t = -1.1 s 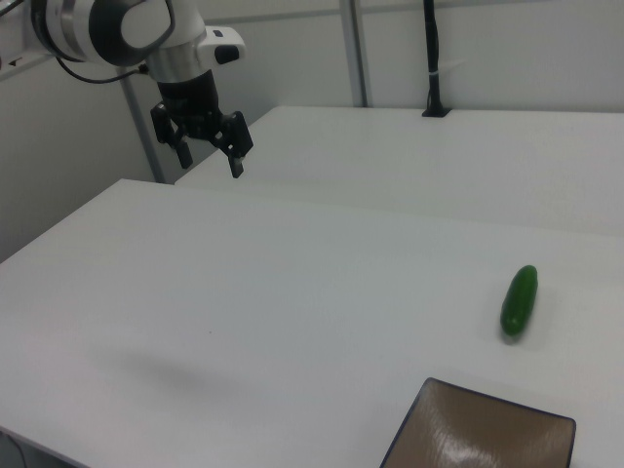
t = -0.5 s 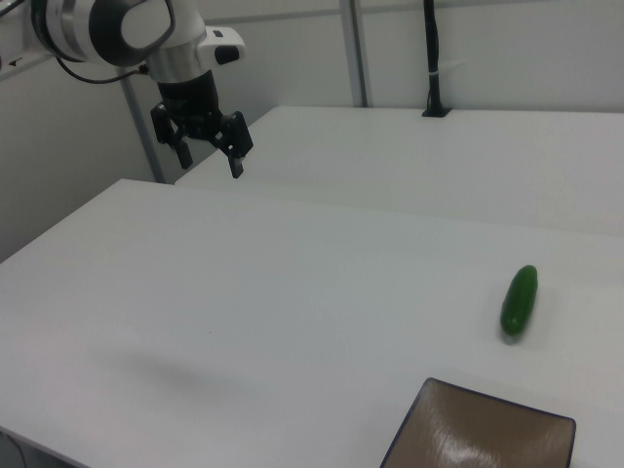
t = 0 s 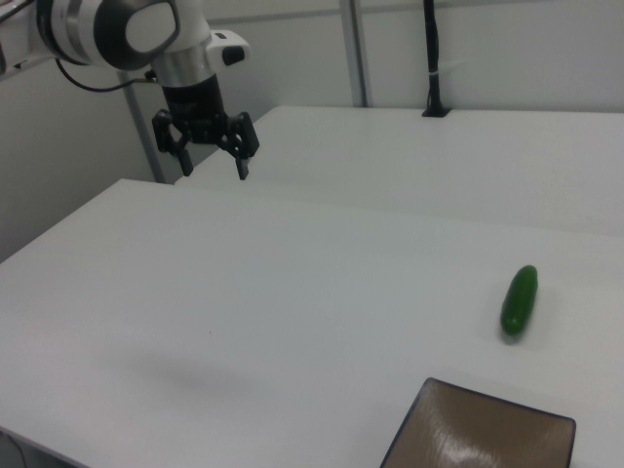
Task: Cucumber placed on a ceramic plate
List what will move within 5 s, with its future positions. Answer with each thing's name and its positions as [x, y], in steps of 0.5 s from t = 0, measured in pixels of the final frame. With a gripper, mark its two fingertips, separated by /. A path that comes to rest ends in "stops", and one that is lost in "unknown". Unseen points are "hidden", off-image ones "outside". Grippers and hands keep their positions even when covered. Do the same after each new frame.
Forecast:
green cucumber: [519, 301] [519, 301] [519, 301] [519, 301] [519, 301] [519, 301] [519, 301] [519, 301] [521, 301] [522, 300] [506, 290]
gripper: [243, 176]/[192, 173] [254, 180]/[202, 179] [270, 194]/[218, 191] [302, 207]/[249, 204] [378, 212]/[328, 209] [447, 221]/[398, 220] [500, 247]/[451, 245] [541, 286]/[492, 281] [543, 310]/[495, 304] [536, 316]/[510, 312] [535, 315]/[511, 312]

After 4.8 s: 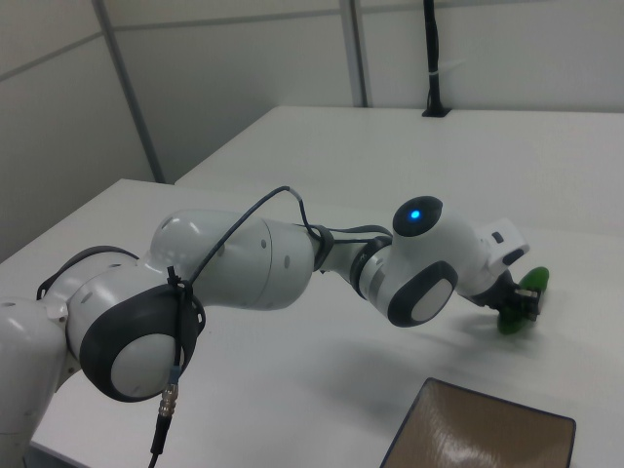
green cucumber: [523, 300] [490, 280] [457, 260] [424, 240] [433, 312] [443, 387] [451, 448] hidden hidden hidden [467, 455]
gripper: [535, 316]/[511, 312] [537, 305]/[513, 302] [521, 258]/[495, 255] [439, 260]/[411, 255] [408, 335]/[377, 326] [453, 437]/[419, 424] outside/[439, 466] outside [482, 416]/[412, 390] [400, 264]/[341, 229] [299, 194]/[256, 165]

